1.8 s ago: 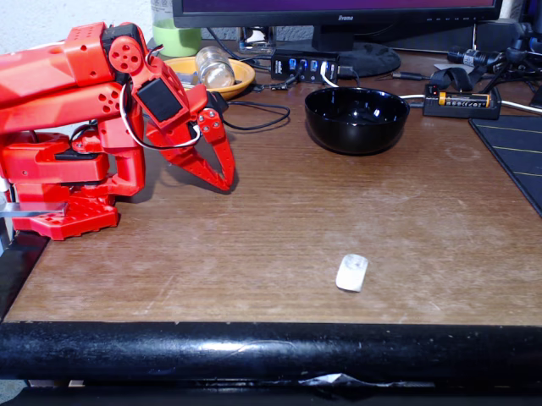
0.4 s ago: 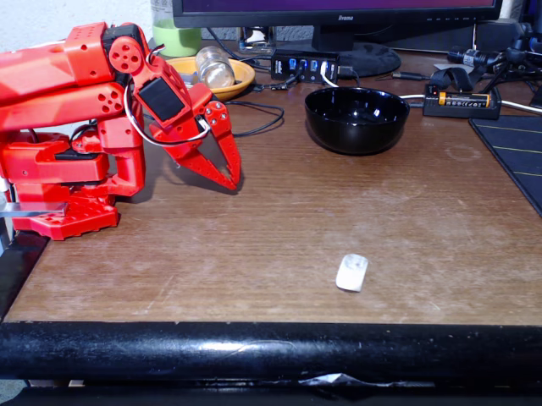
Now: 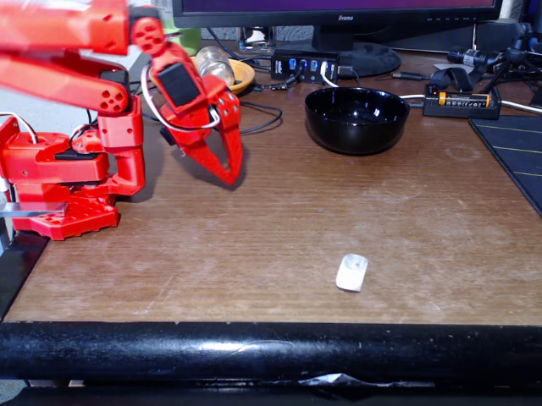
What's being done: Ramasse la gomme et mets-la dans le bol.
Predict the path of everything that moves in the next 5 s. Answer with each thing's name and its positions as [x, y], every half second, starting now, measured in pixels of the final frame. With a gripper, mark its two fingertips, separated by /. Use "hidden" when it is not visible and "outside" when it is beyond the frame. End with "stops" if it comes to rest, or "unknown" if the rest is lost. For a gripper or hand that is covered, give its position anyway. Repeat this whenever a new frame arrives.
white eraser: [352, 272] [352, 272] [352, 272] [352, 272] [352, 272] [352, 272] [352, 272] [352, 272] [351, 272] [307, 250] [287, 199]
red robot gripper: [230, 184]/[235, 180] [247, 192]/[257, 187] [276, 192]/[311, 182] [294, 206]/[346, 195] [305, 230]/[360, 220] [322, 247]/[378, 237] [324, 261]/[378, 255] [324, 272]/[378, 266] [330, 278]/[372, 273] [291, 257]/[324, 252] [273, 207]/[302, 200]

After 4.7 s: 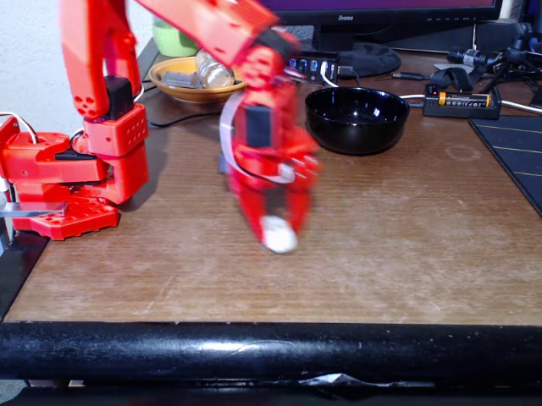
white eraser: [278, 234] [293, 175] [307, 117] [326, 77] [349, 69] [352, 82] [340, 100] [329, 119] hidden hidden hidden
red robot gripper: [263, 242]/[295, 236] [279, 184]/[306, 176] [294, 127]/[318, 116] [313, 88]/[333, 76] [338, 79]/[357, 67] [348, 87]/[368, 75] [349, 97]/[368, 87] [350, 107]/[368, 98] [352, 97]/[362, 91] [346, 93]/[351, 89] [307, 117]/[312, 114]

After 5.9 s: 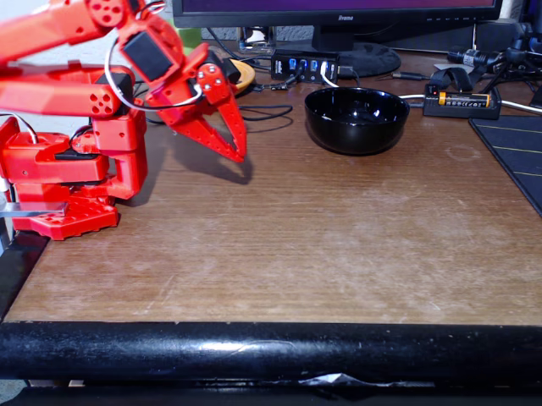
red robot gripper: [239, 162]/[244, 158] [229, 186]/[232, 183] [226, 195]/[229, 192] stops

